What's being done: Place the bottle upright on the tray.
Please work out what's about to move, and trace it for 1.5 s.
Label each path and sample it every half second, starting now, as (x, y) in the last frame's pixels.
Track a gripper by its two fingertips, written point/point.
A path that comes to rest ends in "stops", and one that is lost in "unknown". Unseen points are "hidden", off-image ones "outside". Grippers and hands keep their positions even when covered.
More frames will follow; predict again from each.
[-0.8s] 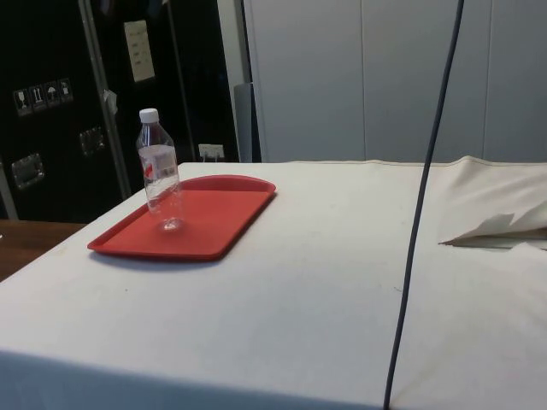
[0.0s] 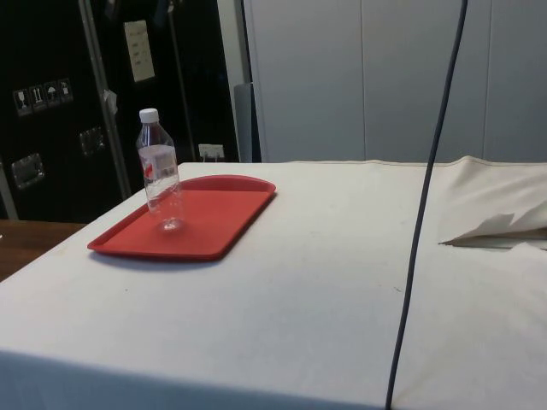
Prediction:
robot gripper: (109, 19)/(158, 23) (116, 22)/(162, 26) (124, 25)/(166, 28) (129, 29)/(168, 30)

